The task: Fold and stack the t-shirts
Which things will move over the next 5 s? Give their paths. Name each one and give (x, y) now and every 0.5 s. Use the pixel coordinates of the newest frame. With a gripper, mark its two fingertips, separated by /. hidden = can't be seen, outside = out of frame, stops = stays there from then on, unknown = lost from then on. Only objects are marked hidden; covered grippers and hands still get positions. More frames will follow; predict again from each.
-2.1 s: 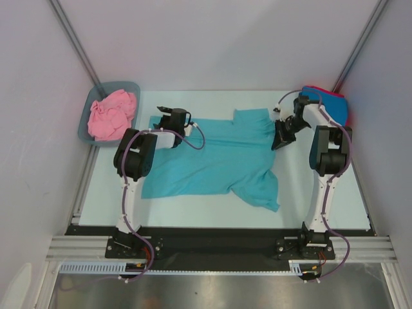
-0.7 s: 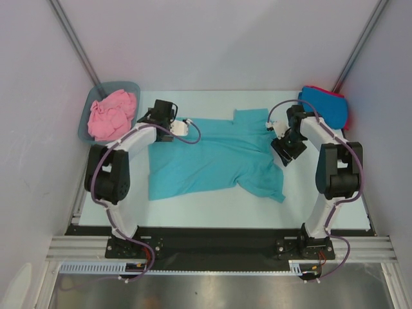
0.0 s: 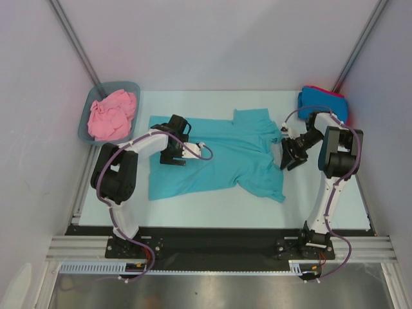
teal t-shirt: (216, 155) (216, 155) (216, 155) (217, 154) (217, 150) (217, 149) (215, 150) (212, 152) (210, 154) stops
robot's left gripper: (169, 144)/(167, 161) (168, 150)/(165, 166) (167, 157)/(166, 166) (165, 165)/(165, 165) (162, 164)/(162, 165) (157, 165)/(157, 166) (150, 167)/(150, 168) (140, 173)/(140, 174) (139, 175)/(138, 176) (139, 175)/(139, 176) (141, 172)/(140, 177)
robot's right gripper: (281, 169)/(287, 169) (278, 170)/(282, 171) (278, 169)/(278, 169) (280, 167)/(281, 167) (295, 151)/(296, 151) (296, 162)/(296, 162) (287, 172)/(288, 172) (271, 198)/(271, 197) (263, 158)/(267, 150) (269, 156)/(276, 154) (270, 154)/(278, 153)

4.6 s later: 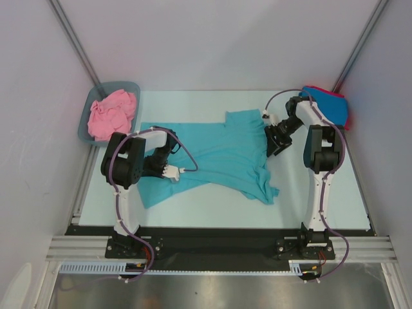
robot's left gripper: (139, 175)/(139, 177) (143, 169)/(141, 176) (148, 143)/(149, 152) (149, 138)/(155, 155) (153, 150)/(153, 150) stops
robot's right gripper: (268, 156)/(274, 155) (272, 154)/(280, 153) (274, 150)/(282, 149) (273, 149)/(281, 148) (270, 148)/(278, 147) (271, 152)/(273, 152) (279, 146)/(279, 146) (280, 122)/(280, 122) (285, 116)/(285, 116) (287, 102)/(288, 100) (283, 118)/(298, 107)

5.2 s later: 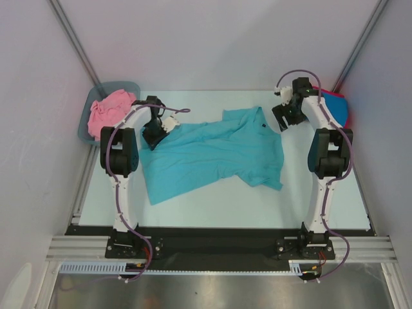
teal t-shirt: (212, 153) (212, 153) (213, 153) (213, 153) (213, 153) (213, 153) (213, 153) (213, 153) (217, 151) (225, 146) (229, 144)
robot's left gripper: (152, 149)/(154, 150) (148, 140)/(157, 154) (161, 155)/(166, 171) (159, 152)/(164, 169) (160, 146)/(167, 161) (160, 140)/(169, 156) (160, 140)/(169, 155) (160, 140)/(169, 156) (159, 142)/(168, 157) (157, 143)/(166, 159) (156, 134)/(165, 151)
robot's right gripper: (282, 130)/(296, 123) (275, 147)/(287, 145) (271, 165)/(281, 159) (276, 160)/(282, 154) (277, 119)/(286, 113) (250, 107)/(258, 101) (234, 121)/(241, 114) (235, 119)/(242, 112) (249, 110)/(256, 104) (274, 107)/(281, 101) (262, 110)/(275, 99)

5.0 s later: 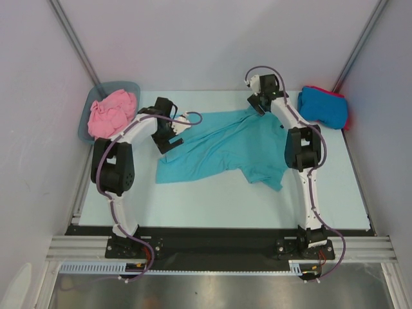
teal t-shirt: (229, 144) (229, 144) (229, 144) (229, 144) (229, 144) (229, 144) (229, 144) (229, 144) (227, 143) (221, 143) (219, 143)
robot's left gripper: (156, 135)/(165, 152) (161, 117)/(171, 134) (161, 116)/(170, 132) (158, 109)/(167, 125) (156, 103)/(162, 120) (157, 100)/(165, 117) (164, 108)/(172, 124) (166, 106)/(174, 122) (157, 103)/(165, 120) (143, 100)/(151, 116) (140, 97)/(148, 113)
robot's right gripper: (263, 110)/(276, 100) (277, 132)/(288, 126) (278, 144)/(289, 139) stops

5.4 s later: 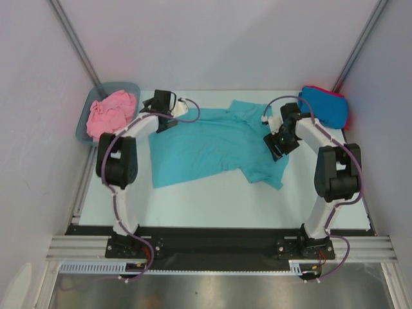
robot's left gripper: (148, 107)/(157, 125) (160, 139)/(163, 159) (163, 156)/(166, 177) (154, 175)/(155, 196) (156, 168)/(158, 188) (159, 180)/(159, 183) (157, 176)/(157, 176) (157, 170)/(157, 170) (157, 168)/(157, 168) stops
robot's right gripper: (275, 160)/(285, 154) (277, 174)/(285, 165) (280, 169)/(286, 158) (279, 162)/(286, 150) (279, 160)/(286, 149) (281, 159)/(289, 148) (278, 178)/(284, 167) (277, 177)/(283, 173) (278, 189)/(283, 186) stops

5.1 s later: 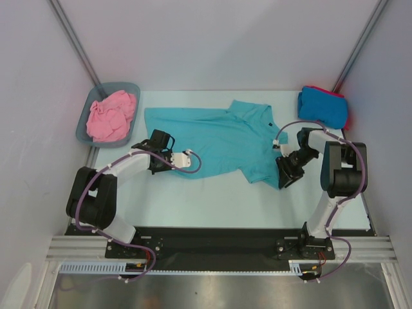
teal t-shirt: (218, 141) (218, 141) (218, 141) (220, 144) (223, 149) (221, 155) (218, 152) (218, 151) (218, 149) (218, 147) (218, 145)
robot's left gripper: (159, 167)/(159, 167) (160, 167)/(160, 167) (159, 169)/(159, 169) (154, 175)/(154, 175) (148, 182)/(148, 182) (142, 194)/(142, 194) (142, 193)/(142, 193) (142, 190)/(142, 190) (141, 182)/(141, 182) (140, 180)/(140, 180) (141, 176)/(141, 176)
robot's right gripper: (279, 187)/(284, 186) (279, 184)/(282, 184) (283, 180)/(283, 180) (290, 187)/(290, 187) (303, 193)/(303, 193) (303, 193)/(303, 193) (290, 165)/(290, 165) (290, 172)/(290, 172) (293, 169)/(293, 169) (293, 165)/(293, 165) (294, 154)/(294, 154)

